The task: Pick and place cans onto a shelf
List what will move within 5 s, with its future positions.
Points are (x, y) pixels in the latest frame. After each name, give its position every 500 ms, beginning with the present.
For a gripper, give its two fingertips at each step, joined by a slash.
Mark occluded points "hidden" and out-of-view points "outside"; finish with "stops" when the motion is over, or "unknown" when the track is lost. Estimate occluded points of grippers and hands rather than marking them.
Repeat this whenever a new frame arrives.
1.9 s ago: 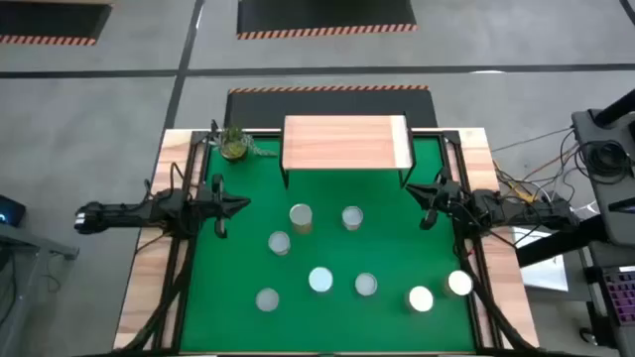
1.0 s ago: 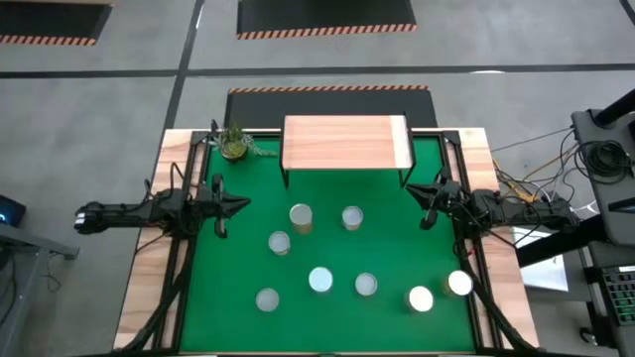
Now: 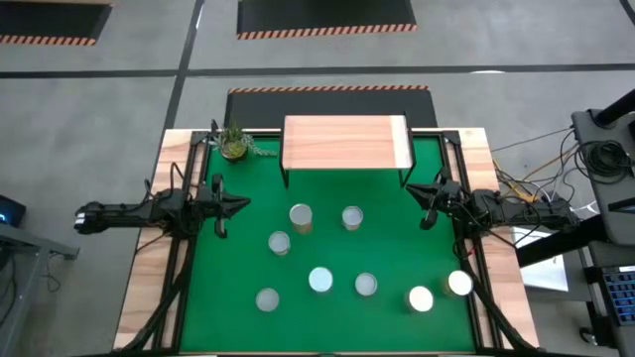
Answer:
small can with pink and white label: (352, 218) (352, 218) (352, 218) (352, 218) (352, 218) (352, 218) (352, 218) (351, 218) (346, 214) (337, 202) (329, 190)
robot's left gripper: (250, 201)/(250, 201) (250, 201)/(250, 201) (236, 188)/(236, 188) (232, 185)/(232, 185) (217, 178)/(217, 178) (215, 177)/(215, 177) (215, 177)/(215, 177) (216, 172)/(216, 172) stops
robot's right gripper: (403, 189)/(404, 188) (403, 189)/(404, 188) (402, 192)/(403, 191) (404, 189)/(404, 188) (396, 185)/(396, 184) (374, 190)/(375, 189) (372, 213)/(372, 211) (362, 219)/(363, 214) (354, 225)/(358, 207) (346, 227)/(349, 208) (340, 220)/(339, 203)

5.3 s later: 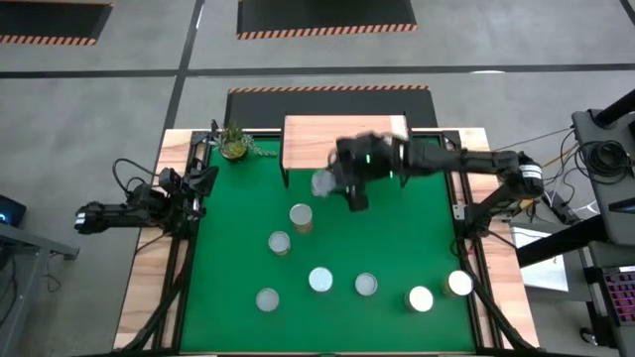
small can with pink and white label: (323, 183) (317, 148) (314, 146) (313, 146) (312, 146) (311, 146) (311, 146) (311, 146) (303, 147) stops
robot's right gripper: (328, 187)/(324, 168) (322, 153)/(320, 138) (317, 150)/(315, 131) (331, 146)/(331, 126) (329, 145)/(330, 140) (319, 129)/(319, 129) (326, 138)/(327, 138) (328, 137)/(328, 137) (317, 135)/(317, 135) (314, 131)/(314, 131) (333, 177)/(333, 177)

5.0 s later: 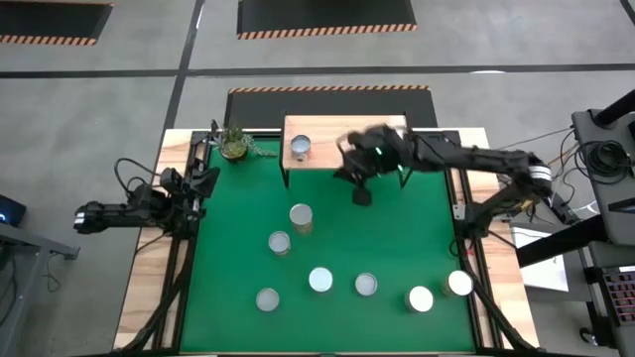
robot's left gripper: (219, 170)/(219, 170) (229, 179)/(229, 179) (266, 204)/(266, 204) (284, 247)/(284, 247) (279, 292)/(279, 293) (276, 291)/(282, 299) (271, 250)/(284, 265) (276, 235)/(288, 251) (275, 235)/(287, 251) (279, 237)/(290, 252) (274, 226)/(286, 241)
robot's right gripper: (333, 177)/(333, 177) (358, 209)/(358, 209) (369, 211)/(369, 211) stops

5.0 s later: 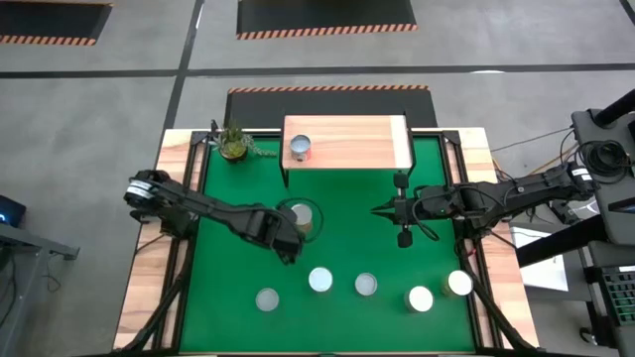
small silver-topped can: hidden (280, 243) (280, 243) (280, 243) (282, 246) (314, 202) (308, 159) (303, 116) (300, 125) stops
robot's left gripper: (274, 226)/(286, 241) (274, 229)/(293, 245) (275, 236)/(293, 251) (275, 238)/(292, 251) (279, 242)/(292, 255) (306, 189)/(317, 208) (302, 111)/(315, 125) (311, 108)/(324, 120) (300, 116)/(312, 128) stops

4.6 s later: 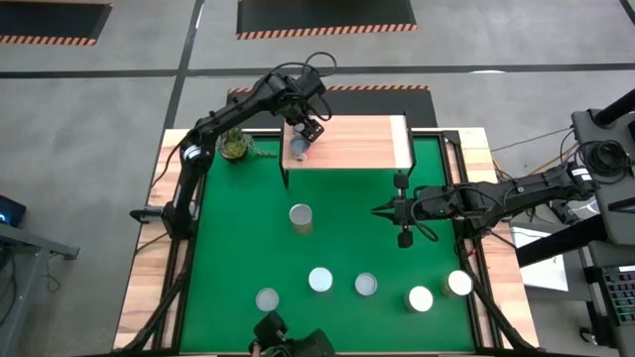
robot's left gripper: (297, 118)/(309, 131) (296, 115)/(310, 129) (301, 113)/(308, 123) (301, 123)/(302, 124) (300, 124)/(300, 125) (302, 122)/(303, 123) (339, 181)/(339, 182) (315, 219)/(315, 219) (297, 234)/(297, 234) (286, 226)/(287, 227) (286, 220)/(286, 220)
robot's right gripper: (371, 212)/(371, 211) (371, 212)/(371, 211) (372, 212)/(371, 211) (372, 212)/(372, 211) (372, 212)/(372, 211) (372, 212)/(372, 211) (373, 214)/(373, 214) (374, 222)/(374, 222) (360, 220)/(360, 219) (342, 218)/(342, 218) (328, 215)/(328, 214)

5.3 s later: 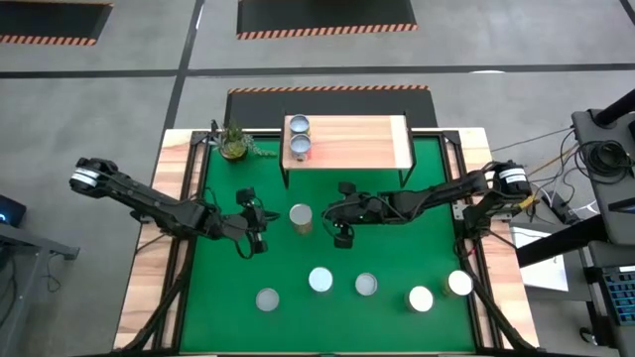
tall can with tan label: (302, 218) (302, 218) (302, 218) (302, 218) (302, 220) (302, 221) (314, 202) (330, 165) (335, 150) stops
robot's left gripper: (280, 216)/(280, 216) (278, 211)/(278, 211) (280, 214)/(280, 214) (287, 211)/(287, 211) (293, 216)/(293, 216) (294, 215)/(294, 215) (287, 214)/(287, 214) stops
robot's right gripper: (321, 214)/(321, 214) (316, 212)/(316, 212) (323, 216)/(323, 215) (315, 227)/(318, 210) (303, 230)/(306, 209) (300, 229)/(302, 212) (316, 210)/(318, 189) (330, 168)/(334, 149) (334, 156)/(339, 135) (340, 151)/(347, 130) (348, 174)/(351, 152)

